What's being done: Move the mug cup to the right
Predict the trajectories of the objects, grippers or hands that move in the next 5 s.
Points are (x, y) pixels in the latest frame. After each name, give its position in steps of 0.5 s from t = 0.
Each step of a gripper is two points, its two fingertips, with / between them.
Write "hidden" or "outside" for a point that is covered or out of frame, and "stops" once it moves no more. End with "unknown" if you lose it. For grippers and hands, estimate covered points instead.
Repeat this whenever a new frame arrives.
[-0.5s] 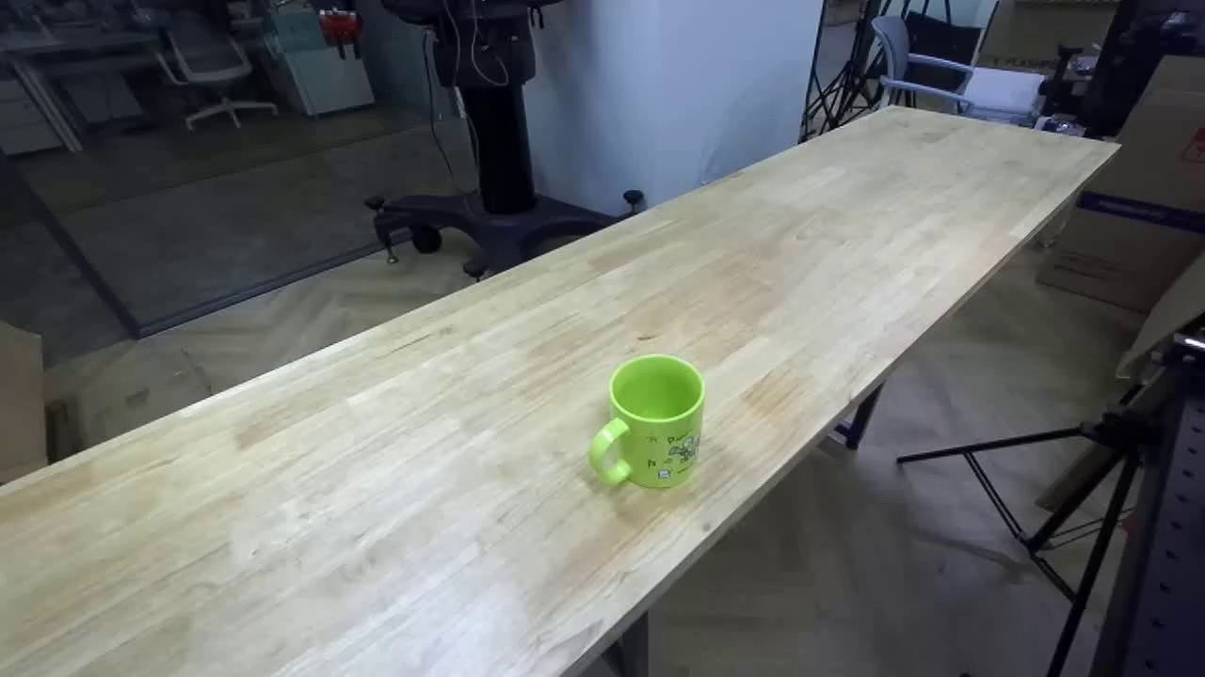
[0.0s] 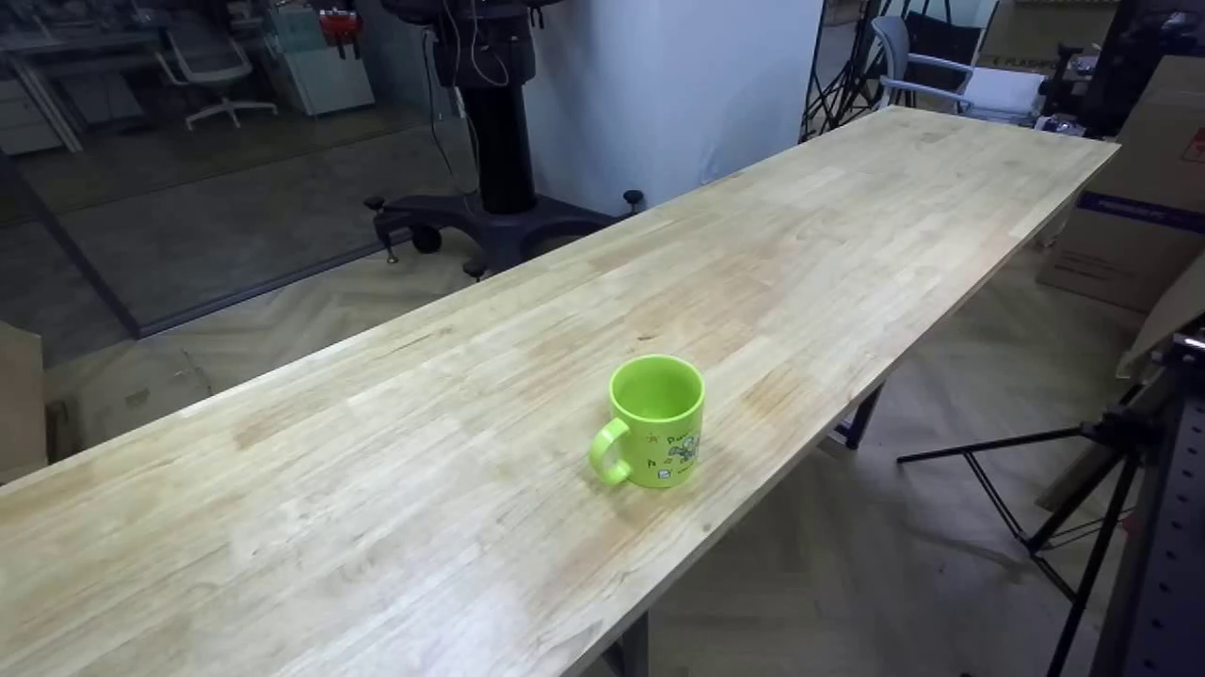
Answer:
gripper: outside outside outside (851, 78)/(828, 99) (837, 86)/(815, 118) (764, 143)/(744, 192) (737, 170)/(720, 221) (664, 245)/(653, 300) (661, 271)/(654, 328) (676, 300)/(670, 358) (682, 327)/(675, 384)

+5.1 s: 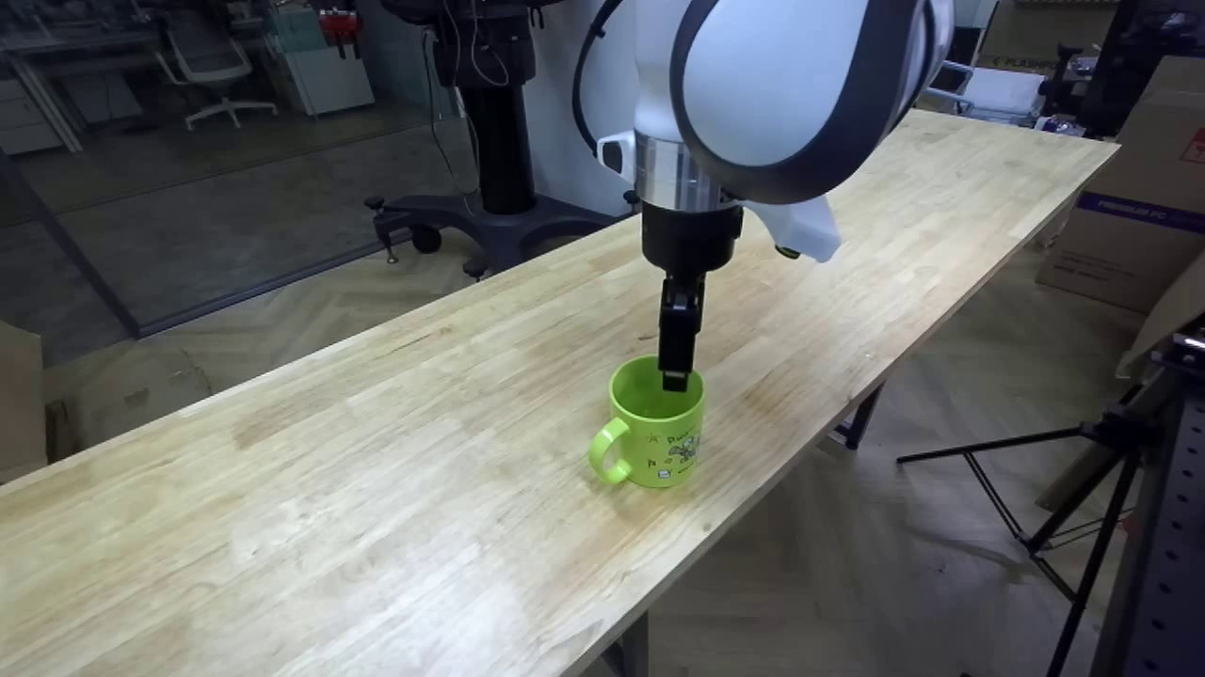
green mug: (653, 423) (655, 423) (657, 423) (657, 421) (690, 372) (714, 332) (712, 318) (704, 318) stops
gripper: (681, 329)/(675, 386) (668, 355)/(667, 384) (651, 377)/(652, 384) (652, 378)/(653, 384) (701, 334)/(700, 339) (746, 294)/(743, 298) (745, 295)/(740, 298) (740, 297)/(734, 299) (736, 298)/(730, 300) (738, 297)/(719, 303) (745, 280)/(692, 297)

